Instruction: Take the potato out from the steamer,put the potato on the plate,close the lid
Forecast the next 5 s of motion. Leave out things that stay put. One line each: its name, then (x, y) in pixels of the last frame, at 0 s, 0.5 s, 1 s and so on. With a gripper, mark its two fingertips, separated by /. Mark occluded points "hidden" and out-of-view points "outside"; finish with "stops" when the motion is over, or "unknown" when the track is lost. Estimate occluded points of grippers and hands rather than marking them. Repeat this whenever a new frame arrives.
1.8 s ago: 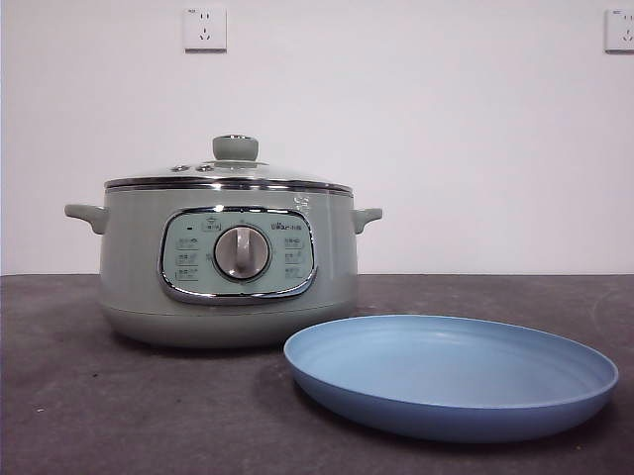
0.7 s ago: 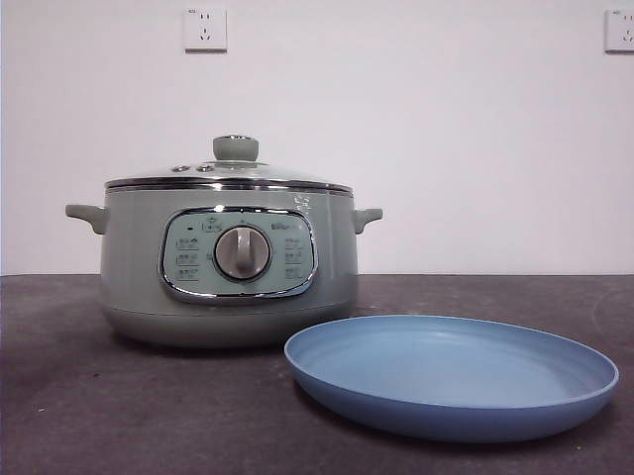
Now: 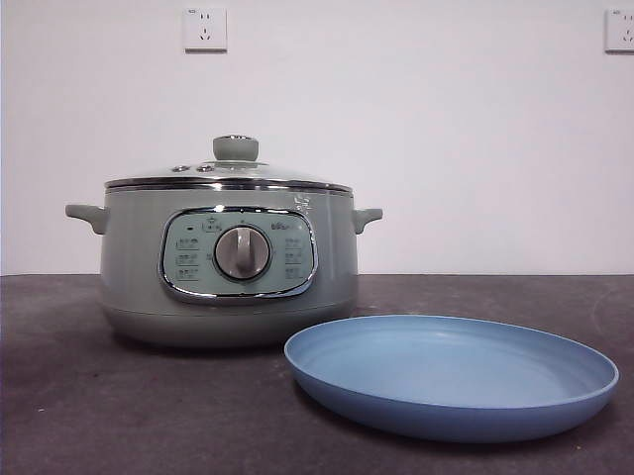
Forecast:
glass lid with knob: (229, 170) (229, 170) (229, 170) (229, 170) (229, 170) (229, 170) (228, 164) (175, 82) hidden hidden hidden
left gripper: outside outside (69, 11)/(124, 0) (138, 54)/(196, 30) (203, 132)/(262, 111) (220, 159)/(267, 149) (221, 151)/(255, 147) (216, 134)/(250, 131) outside outside outside
right gripper: outside (628, 14)/(630, 16) (629, 14)/(631, 16) (628, 17)/(630, 19) (626, 23)/(628, 26) outside outside (521, 0)/(553, 43) (342, 0)/(405, 72) (230, 74)/(307, 127) (202, 184)/(283, 201)

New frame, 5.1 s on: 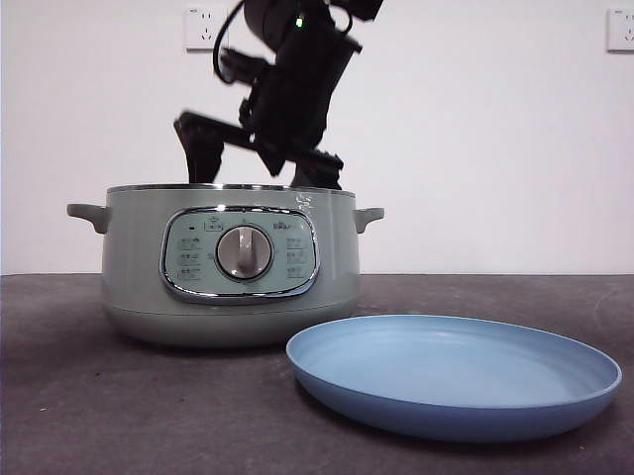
glass lid with knob: hidden hidden hidden hidden hidden hidden hidden (129, 10) (177, 86) (218, 137) (229, 164)
orange-brown potato: hidden hidden hidden (302, 88) (401, 66) (447, 221) (468, 345) (461, 347) stops
left gripper: outside outside outside outside outside outside outside outside (178, 77)/(221, 74) (209, 118)/(246, 113) (222, 151)/(257, 147)
right gripper: (201, 216)/(282, 223) (209, 219)/(283, 222) (216, 187)/(281, 191) (272, 71)/(332, 82) (367, 50)/(444, 53) (410, 213)/(492, 205) (428, 339)/(509, 325) (421, 343)/(501, 331) (403, 280)/(505, 286) (433, 89)/(538, 137) (460, 10)/(564, 67)

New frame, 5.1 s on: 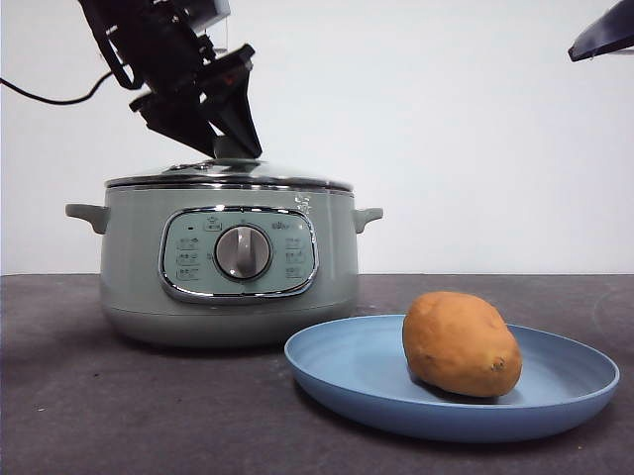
left gripper: (223, 159)/(259, 155) (218, 158)/(263, 152) (149, 58)/(211, 22) outside outside outside outside outside outside outside outside
right gripper: (466, 0)/(571, 56) (476, 0)/(575, 64) (479, 1)/(559, 74) (508, 26)/(535, 60) (520, 40)/(529, 50) (520, 40)/(529, 51) (520, 41)/(530, 52) stops

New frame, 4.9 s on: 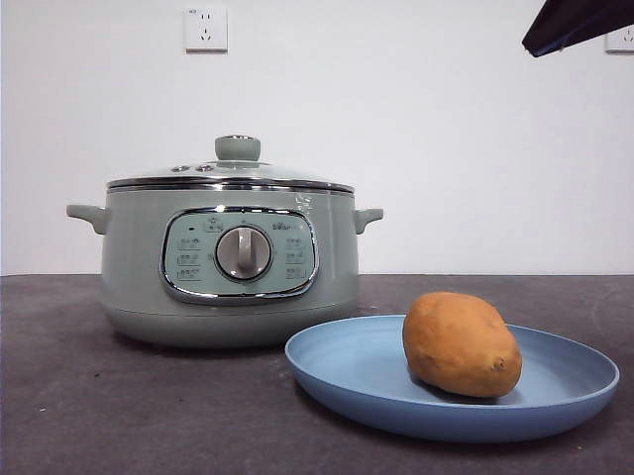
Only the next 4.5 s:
right gripper: (523, 44)/(534, 54) (532, 41)/(542, 51) (596, 7)/(603, 17) outside outside outside outside outside outside outside

